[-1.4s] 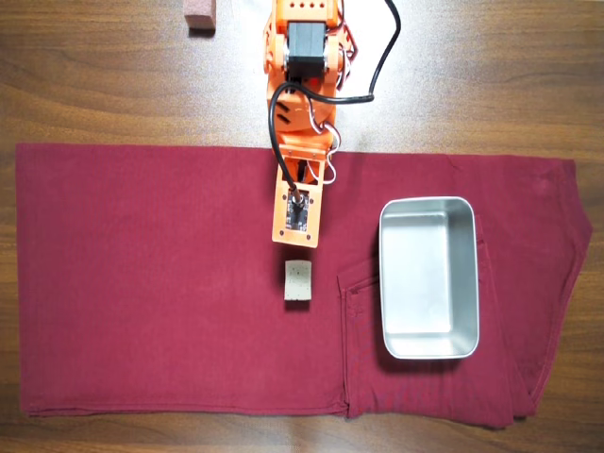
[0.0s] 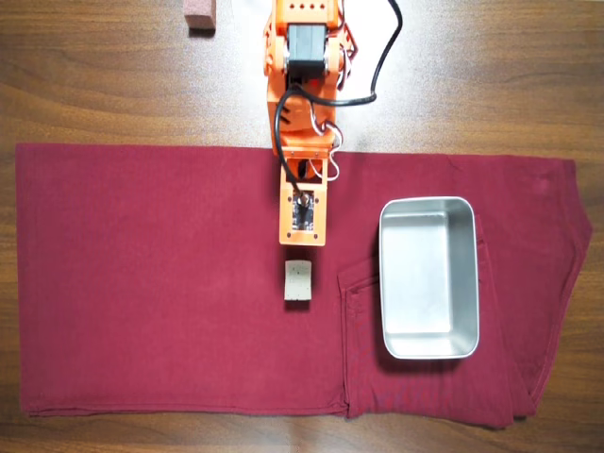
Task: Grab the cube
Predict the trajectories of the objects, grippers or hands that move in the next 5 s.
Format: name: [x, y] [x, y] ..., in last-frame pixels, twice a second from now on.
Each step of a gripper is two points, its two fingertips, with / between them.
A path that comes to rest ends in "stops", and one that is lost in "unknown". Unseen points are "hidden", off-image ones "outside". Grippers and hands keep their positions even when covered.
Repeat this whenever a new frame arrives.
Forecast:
beige sponge cube: [298, 280] hidden hidden hidden hidden hidden hidden [404, 318] stops
orange robot gripper: [298, 211]/[305, 211] [284, 254]/[318, 254] [295, 277]/[342, 276] [344, 270]/[382, 265] [393, 263]/[423, 255] [412, 271]/[440, 262] [397, 321]/[428, 312] [316, 290]/[328, 288] [302, 236]/[309, 236] [302, 215]/[309, 215] [302, 212]/[309, 212]

